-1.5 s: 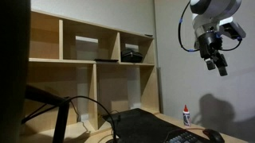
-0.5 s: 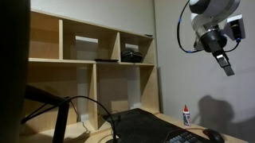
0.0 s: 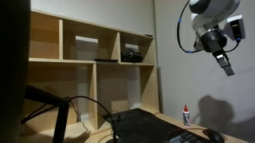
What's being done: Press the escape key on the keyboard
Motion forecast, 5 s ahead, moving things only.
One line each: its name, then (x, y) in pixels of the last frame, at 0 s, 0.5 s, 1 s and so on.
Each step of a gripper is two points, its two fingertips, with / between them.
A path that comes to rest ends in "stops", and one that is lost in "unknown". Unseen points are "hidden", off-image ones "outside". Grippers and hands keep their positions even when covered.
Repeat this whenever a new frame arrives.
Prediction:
gripper: (230, 75)/(226, 67) (226, 80)/(221, 74) (207, 96)/(200, 99) (191, 99)/(180, 99) (161, 100)/(143, 95) (147, 105)/(128, 99) (139, 114)/(120, 110) (138, 123)/(119, 119) (134, 133)/(115, 130) (134, 135)/(114, 131) (135, 138)/(115, 134)

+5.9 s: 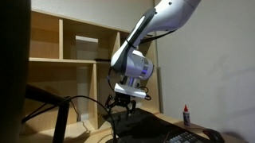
gripper: (126, 119)/(109, 116) (127, 116)/(110, 114) (129, 123)/(111, 124) (125, 134)/(105, 136) (125, 134)/(106, 136) (130, 135)/(111, 139) (132, 132)/(113, 136) (133, 132)/(117, 137) (143, 138)/outside outside outside

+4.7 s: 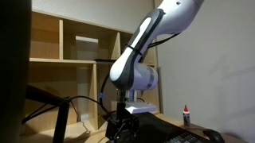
gripper: (131, 141)/outside outside outside outside outside outside outside outside outside outside outside

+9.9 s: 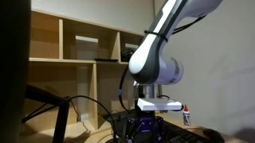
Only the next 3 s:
gripper: outside (162, 132)/(141, 134) (165, 135)/(143, 137) (153, 141)/outside outside outside outside

